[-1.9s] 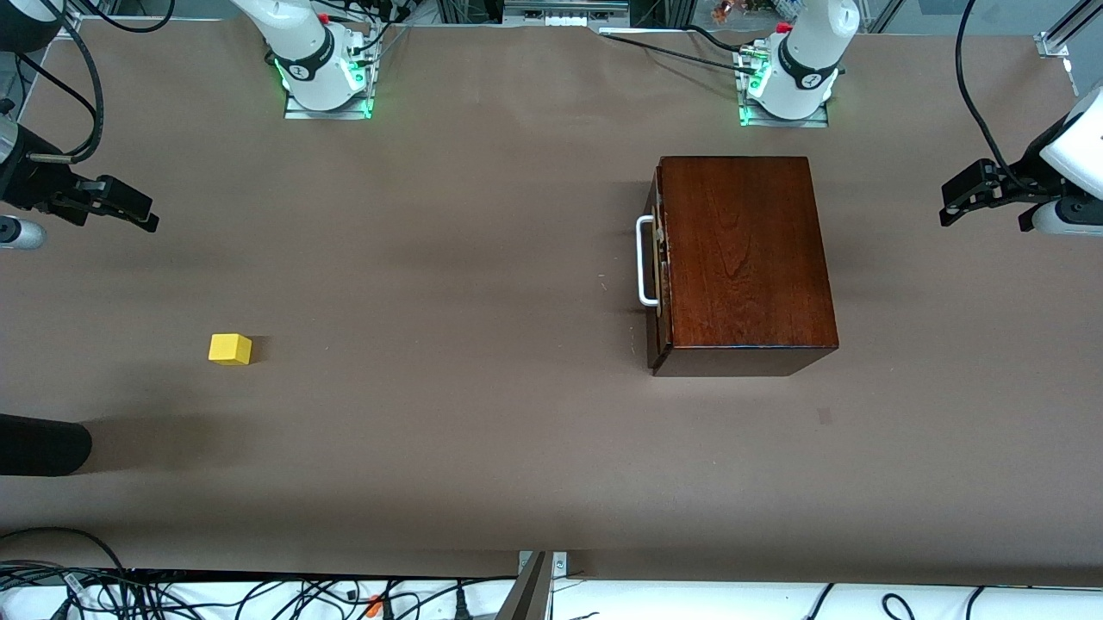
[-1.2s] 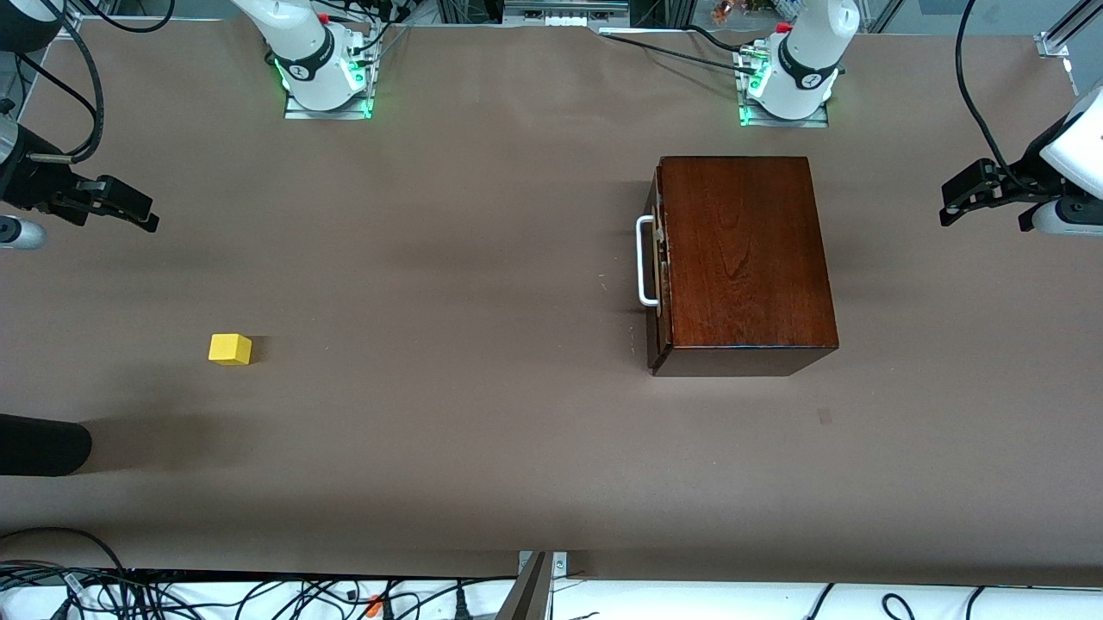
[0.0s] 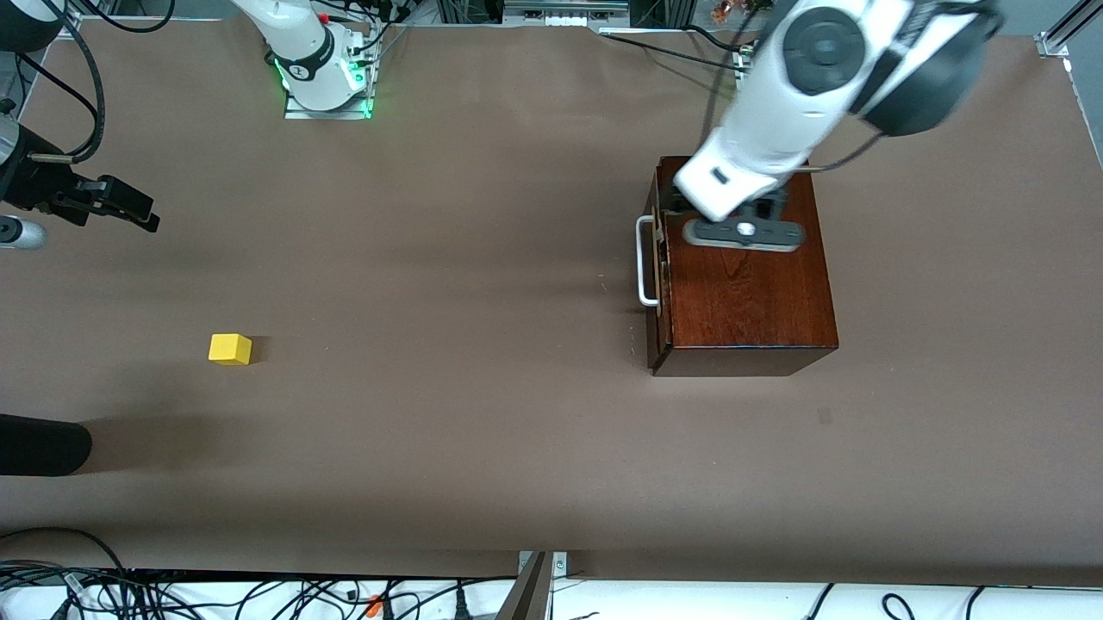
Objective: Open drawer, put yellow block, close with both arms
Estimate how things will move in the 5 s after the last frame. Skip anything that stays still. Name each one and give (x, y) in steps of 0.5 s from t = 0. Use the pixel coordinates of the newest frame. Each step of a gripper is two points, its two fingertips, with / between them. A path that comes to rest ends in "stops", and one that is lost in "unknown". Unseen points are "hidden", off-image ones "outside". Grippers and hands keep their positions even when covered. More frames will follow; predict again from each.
wooden drawer with white handle: (717, 263) (717, 263) (717, 263) (717, 263) (717, 263) (717, 263) (712, 263) (697, 263) (681, 263) stops
robot's left gripper: (679, 217)/(740, 222) (599, 223)/(654, 225) (589, 240)/(641, 240) (593, 247)/(642, 247) (598, 253)/(646, 252) (594, 256)/(641, 254) (586, 259)/(634, 255) (567, 260)/(615, 256) (551, 259)/(599, 255) (547, 259)/(596, 256) (572, 251)/(626, 248)
robot's right gripper: (88, 220)/(153, 225) (88, 220)/(153, 225) (88, 220)/(153, 226) (88, 220)/(153, 226) (87, 221)/(152, 227) (87, 221)/(152, 227) (87, 221)/(152, 227) (87, 221)/(152, 227) (87, 221)/(152, 227) (87, 221)/(152, 227) (18, 230)/(87, 232)

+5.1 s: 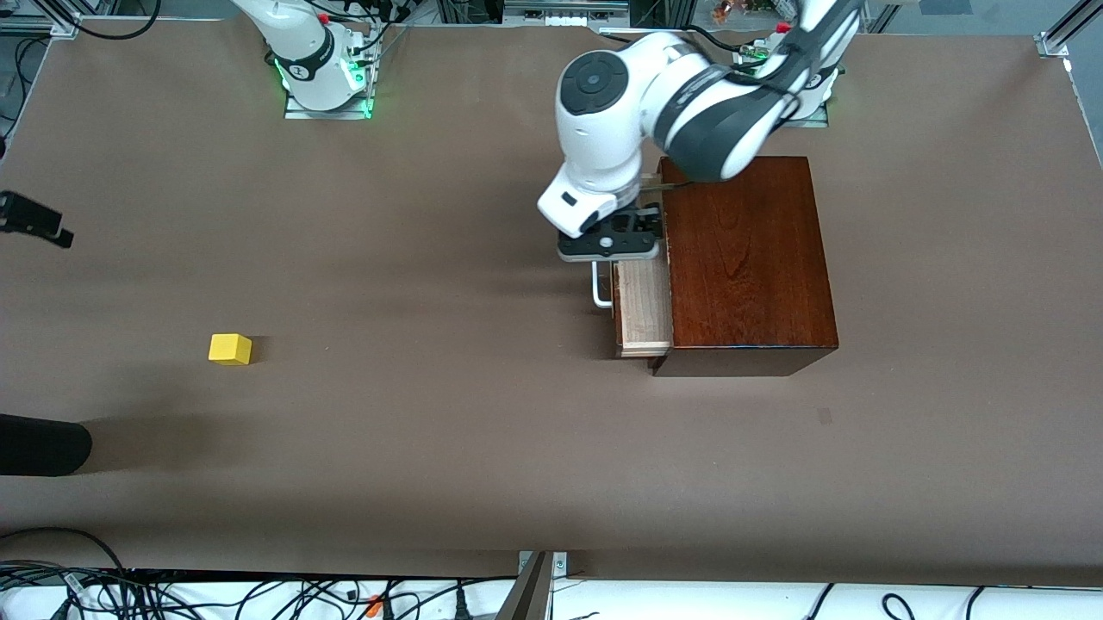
yellow block: (229, 350) (229, 350) (229, 350) (229, 350) (229, 350) (224, 349) (191, 324) (201, 246) (387, 203) (562, 201) (615, 219)
robot's left gripper: (587, 248)/(642, 246) (684, 263)/(744, 271) (771, 262)/(832, 277) (806, 255)/(869, 273) (825, 251)/(889, 270) (835, 241)/(899, 261) (882, 228)/(950, 247) (917, 210)/(989, 219) stops
robot's right gripper: outside/(69, 244) (82, 325)/(139, 324) (160, 360)/(211, 362) (192, 361)/(238, 364) (208, 348)/(251, 352) (219, 349)/(244, 351) (172, 328)/(201, 330) (179, 236)/(212, 243) (390, 190)/(415, 212) (564, 186)/(575, 216) (621, 209)/(625, 237)

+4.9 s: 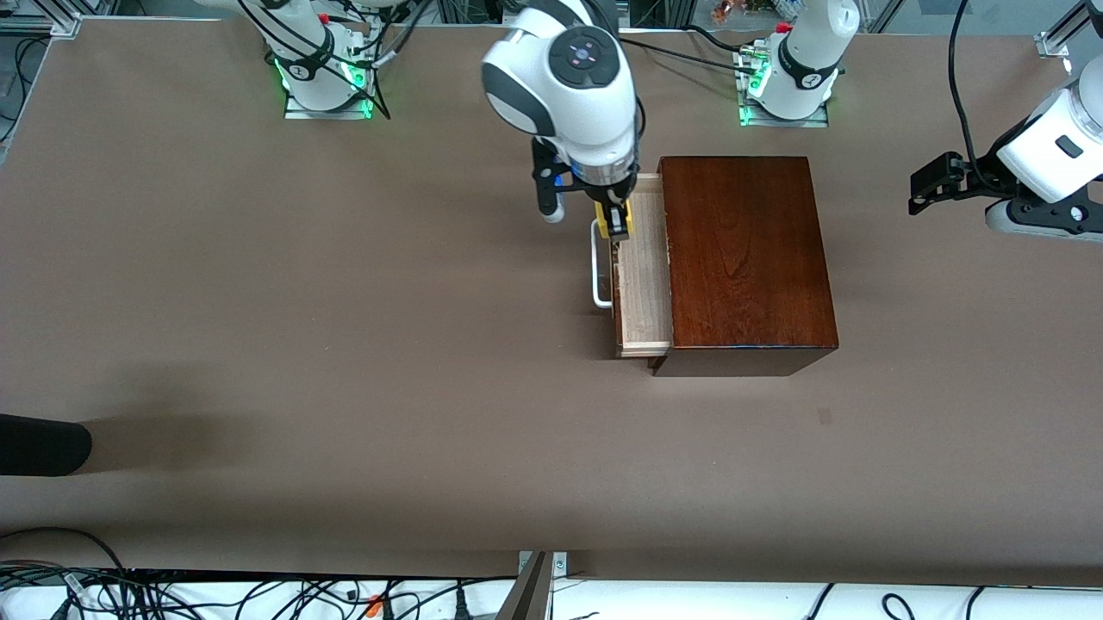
yellow block: (614, 217) (623, 229) (632, 241) (641, 253) stops
robot's left gripper: (913, 208)/(984, 216) (913, 208)/(984, 216) (913, 207)/(984, 215) (913, 207)/(984, 215) (913, 207)/(984, 215) (901, 202)/(972, 212) (780, 188)/(841, 211) (688, 182)/(738, 219) (597, 190)/(627, 240) (571, 223)/(581, 273) (578, 239)/(578, 286)
robot's right gripper: (615, 204)/(620, 233) (635, 226)/(638, 253) (638, 240)/(641, 266) (641, 241)/(644, 273) (636, 222)/(635, 270) (563, 194)/(572, 249) (349, 229)/(395, 272) (149, 234)/(209, 250) (95, 235)/(160, 240) (99, 213)/(165, 218) (97, 211)/(162, 217)

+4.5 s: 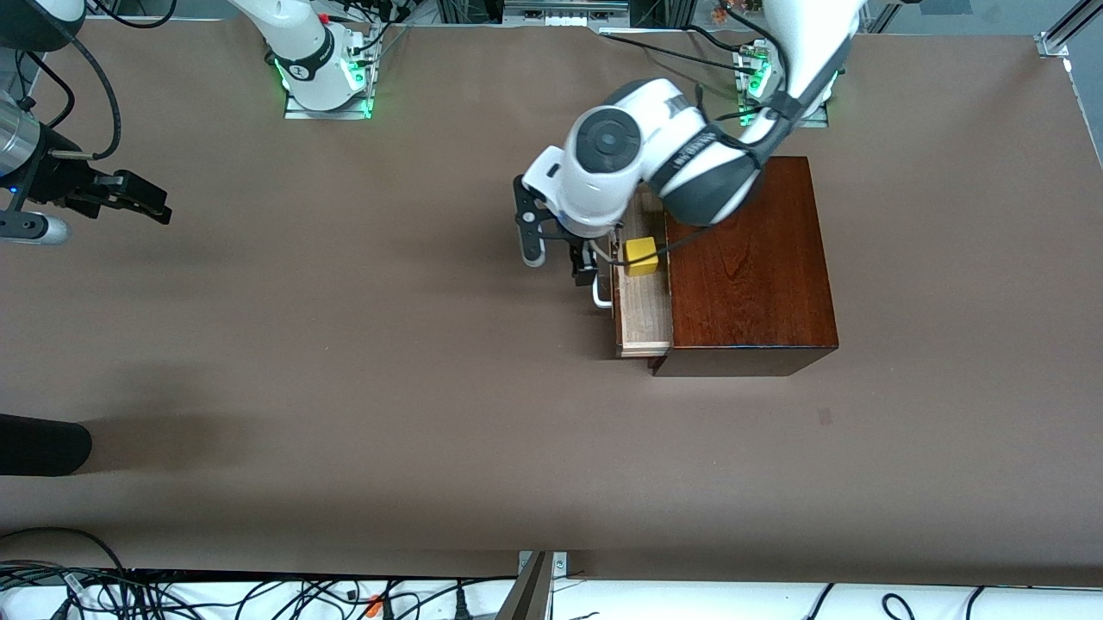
yellow block: (641, 255) (641, 255) (641, 255) (641, 255) (648, 255) (667, 255) hidden hidden hidden hidden hidden
wooden drawer with white handle: (672, 263) (672, 263) (672, 263) (673, 263) (680, 263) (699, 263) (709, 263) stops
robot's left gripper: (570, 223)/(579, 273) (578, 240)/(579, 286) (585, 247)/(583, 292) (587, 249)/(583, 294) (592, 248)/(587, 294) (611, 252)/(609, 298) (635, 263)/(635, 311) (638, 264)/(638, 312) stops

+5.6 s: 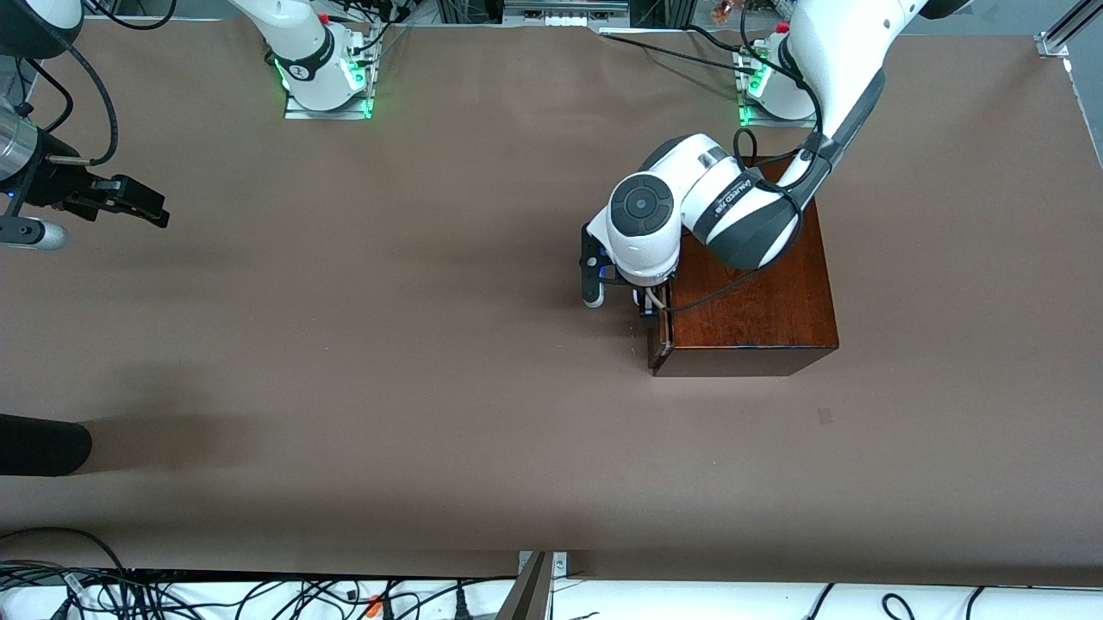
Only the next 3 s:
robot's left gripper: (648, 266)/(650, 314) (649, 265)/(651, 314) (652, 264)/(654, 313) (636, 229)/(657, 279) (719, 199)/(771, 239) (842, 204)/(910, 229) (934, 210)/(1006, 208)

